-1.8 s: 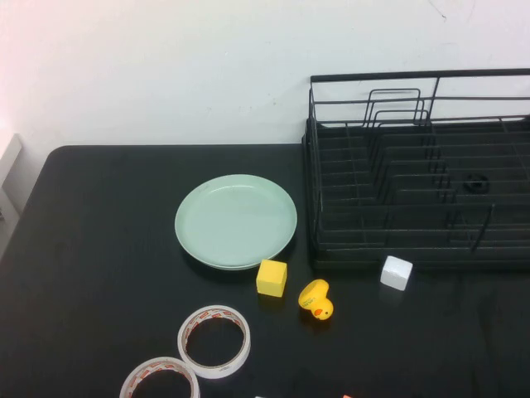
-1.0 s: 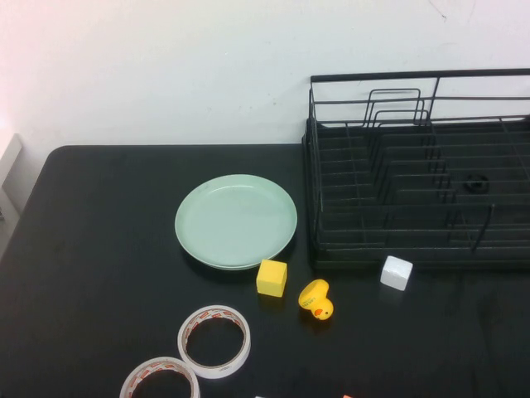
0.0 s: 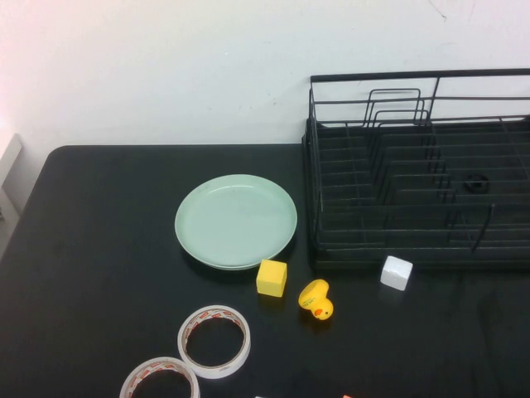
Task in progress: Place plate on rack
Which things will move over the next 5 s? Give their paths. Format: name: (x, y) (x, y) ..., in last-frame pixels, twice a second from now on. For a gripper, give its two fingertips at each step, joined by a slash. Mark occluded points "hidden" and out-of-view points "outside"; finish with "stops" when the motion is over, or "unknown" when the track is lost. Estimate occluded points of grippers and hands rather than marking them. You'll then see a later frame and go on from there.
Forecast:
pale green plate: (236, 222) (236, 222) (236, 222) (236, 222) (236, 222) (236, 222) (233, 218) (232, 208) (227, 162) (255, 149) (356, 207)
robot's left gripper: outside outside (56, 301)/(57, 301) (136, 236)/(175, 236) (154, 246)/(182, 235) (169, 250)/(194, 240) (185, 246)/(188, 245) (175, 228)/(175, 228) (169, 170)/(169, 169) (177, 118)/(178, 118) (267, 166)/(268, 166)
robot's right gripper: outside outside outside outside outside outside outside outside outside outside (516, 172)/outside

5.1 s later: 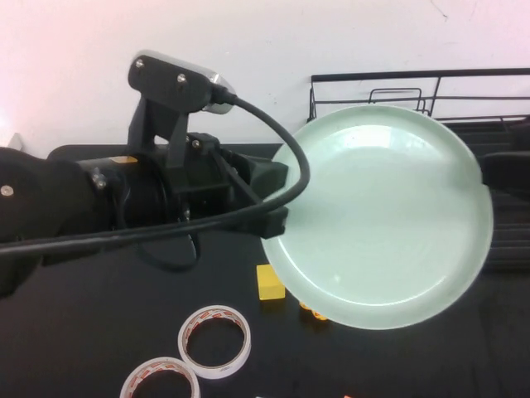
pale green plate: (377, 217) (390, 209) (388, 204) (412, 142) (418, 97) (429, 57) (422, 76) (418, 83) (419, 87) (417, 108) (418, 119)
robot's left gripper: (283, 171)/(284, 172) (296, 169)/(296, 169) (298, 170)/(299, 171) (295, 188)/(337, 207) (285, 200)/(286, 201) (262, 329)/(262, 329) (267, 353)/(267, 353) (268, 356)/(268, 356) (269, 357)/(269, 358) (269, 358)/(269, 359) (260, 335)/(260, 335)
robot's right gripper: (493, 169)/(521, 149) (440, 191)/(461, 168) (420, 187)/(425, 181) (441, 132)/(447, 120) (445, 69)/(451, 57) (452, 36)/(455, 26) (429, 72)/(432, 64) (427, 77)/(430, 68) (429, 79)/(432, 70) (426, 74)/(438, 53) (452, 40)/(455, 36)

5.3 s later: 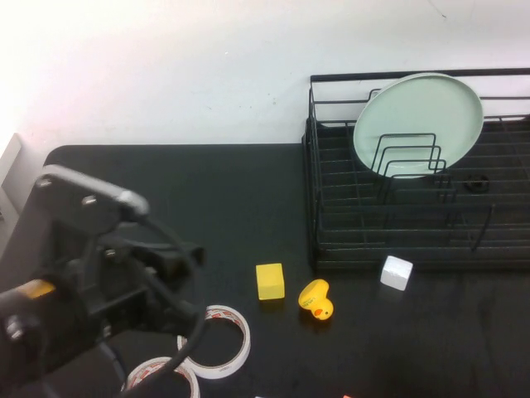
robot's left gripper: (215, 263)/(215, 264) (141, 323)/(141, 323) (88, 371)/(88, 371) (93, 381)/(94, 381) (93, 381)/(93, 381) (93, 381)/(93, 381) (93, 381)/(93, 381) (93, 381)/(93, 381) (93, 381)/(93, 381) (93, 381)/(93, 381) (53, 346)/(53, 346)
robot's right gripper: outside outside (477, 27)/(479, 26) outside outside outside outside outside stops

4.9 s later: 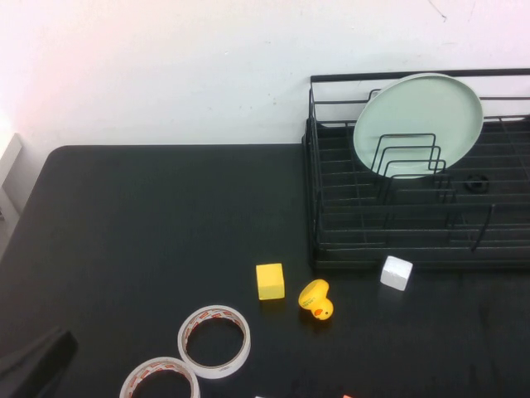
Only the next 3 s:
robot's left gripper: (62, 351)/(62, 351) (42, 378)/(43, 378) (42, 376)/(42, 376) outside outside outside outside

